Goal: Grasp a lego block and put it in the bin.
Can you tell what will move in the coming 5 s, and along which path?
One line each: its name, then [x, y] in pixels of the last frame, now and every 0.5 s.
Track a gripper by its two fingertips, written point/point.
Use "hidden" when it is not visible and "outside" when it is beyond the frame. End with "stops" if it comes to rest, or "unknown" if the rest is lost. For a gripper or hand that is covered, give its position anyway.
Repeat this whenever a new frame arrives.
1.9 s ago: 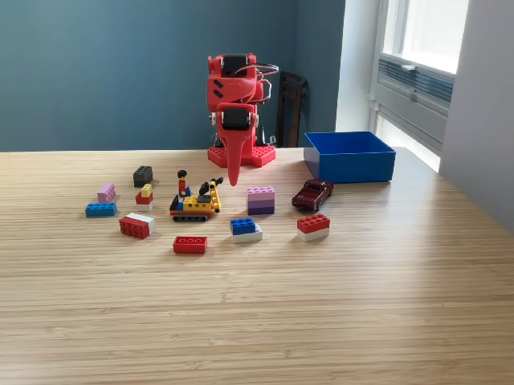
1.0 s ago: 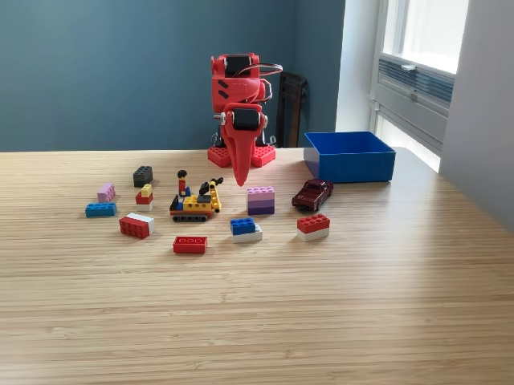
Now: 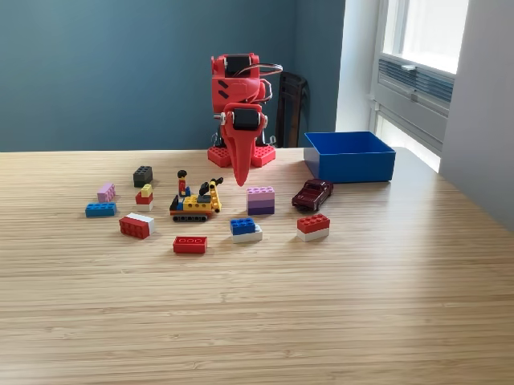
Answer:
gripper: [241, 184]/[241, 184] [242, 175]/[242, 175] [244, 163]/[244, 163] [245, 154]/[245, 154] [245, 156]/[244, 156] [241, 154]/[237, 155] [210, 143]/[198, 143] [175, 140]/[160, 137] [164, 145]/[143, 140] [155, 167]/[133, 165] [137, 172]/[111, 170]

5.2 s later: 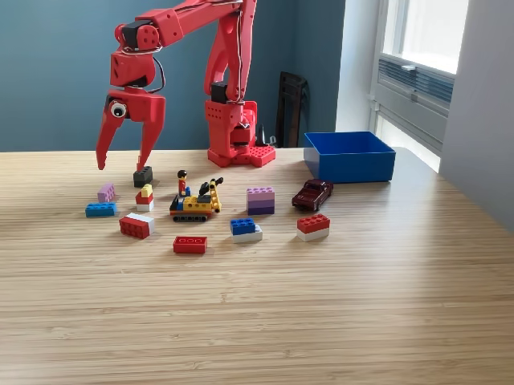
pink lego brick: [106, 192] [106, 192] [106, 192] [106, 192] [114, 192] [128, 181] [142, 163] [211, 145] [304, 134] [345, 122] [352, 119]
gripper: [134, 174]/[108, 172] [119, 176]/[92, 175] [118, 188]/[90, 188] [129, 198]/[104, 200] [125, 201]/[117, 202] [138, 195]/[134, 196] [144, 172]/[140, 173] [221, 149]/[219, 150] [322, 139]/[324, 140] [351, 121]/[355, 121] [351, 121]/[368, 123]

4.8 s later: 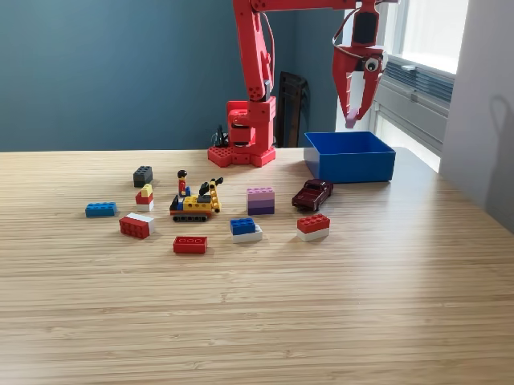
gripper: [351, 120]/[357, 121] [356, 119]/[377, 122] [343, 125]/[346, 125] [299, 133]/[300, 134] [262, 141]/[263, 142] [257, 141]/[257, 142] [248, 151]/[248, 152] [247, 157]/[247, 158] [245, 196]/[246, 203] [239, 214]/[239, 226] [239, 234]/[240, 248]

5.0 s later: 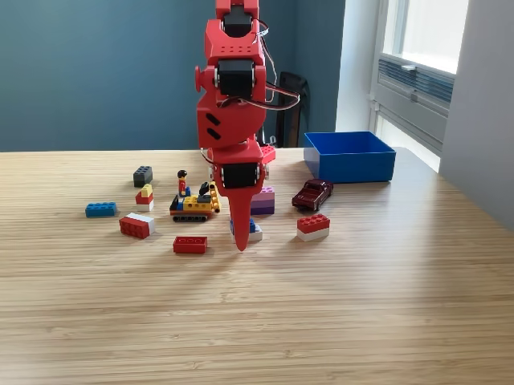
blue and white lego block: [246, 230] [245, 224] [257, 199] [321, 150] [372, 120] [367, 121] hidden hidden hidden hidden hidden
gripper: [239, 234]/[240, 248] [240, 232]/[239, 237] [246, 203]/[246, 208] [322, 151]/[326, 154] [367, 127]/[373, 128] [359, 130]/[368, 134] [357, 131]/[371, 137] [334, 144]/[338, 147] [318, 148]/[321, 151] stops

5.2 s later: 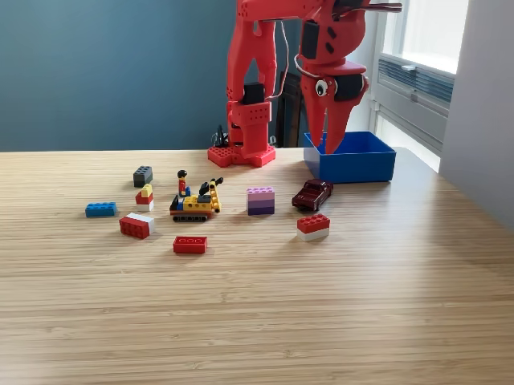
dark red toy car: [312, 195] [311, 195] [311, 195] [312, 196] [316, 199] [338, 174] [368, 138] [383, 116] [382, 113] [366, 123] [353, 146]
gripper: [319, 150]/[325, 154] [316, 167]/[332, 176] [299, 180]/[322, 194] [300, 194]/[325, 205] [309, 204]/[324, 208] [332, 177]/[346, 182] [362, 141]/[378, 144] [378, 113]/[394, 115] [380, 109]/[396, 110] [355, 125]/[370, 129] [368, 117]/[403, 122]

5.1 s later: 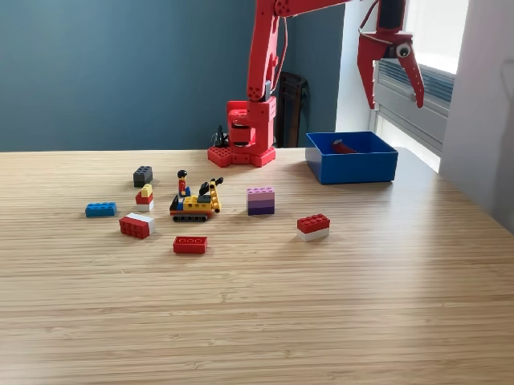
gripper: [379, 109]/[412, 111] [396, 85]/[412, 81] [343, 121]/[353, 122] [335, 127]/[345, 128] [336, 131]/[346, 133] [314, 146]/[321, 149] [297, 155]/[301, 160] [261, 181]/[263, 191] [257, 179]/[260, 192] [257, 180]/[262, 193] [258, 203]/[264, 214]

